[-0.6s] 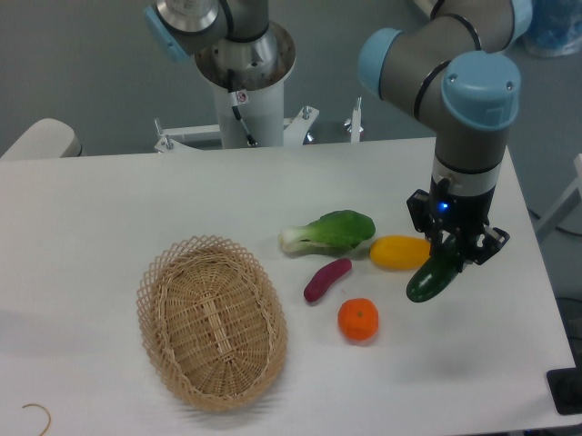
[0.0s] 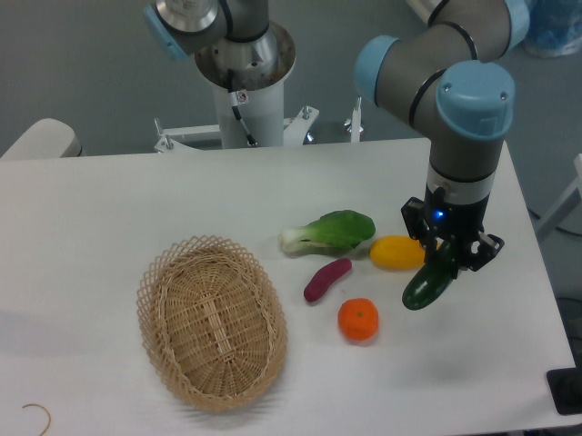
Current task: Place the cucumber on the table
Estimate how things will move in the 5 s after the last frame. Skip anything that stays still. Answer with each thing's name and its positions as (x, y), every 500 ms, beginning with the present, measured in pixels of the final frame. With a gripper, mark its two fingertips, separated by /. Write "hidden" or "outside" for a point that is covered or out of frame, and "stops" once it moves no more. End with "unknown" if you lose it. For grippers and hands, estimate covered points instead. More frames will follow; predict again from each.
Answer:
dark green cucumber: (436, 271) (421, 309) (405, 348) (420, 362) (441, 363) (441, 362) (435, 360) (432, 358) stops
gripper: (447, 271)/(436, 266) (422, 299)/(411, 293) (407, 350)/(396, 345) (440, 360)/(430, 354) (455, 370)/(446, 363) (445, 364)/(436, 357) (441, 362)/(431, 357) (435, 359)/(425, 353) (456, 370)/(410, 342) (474, 374)/(425, 347) (535, 297)/(478, 267)

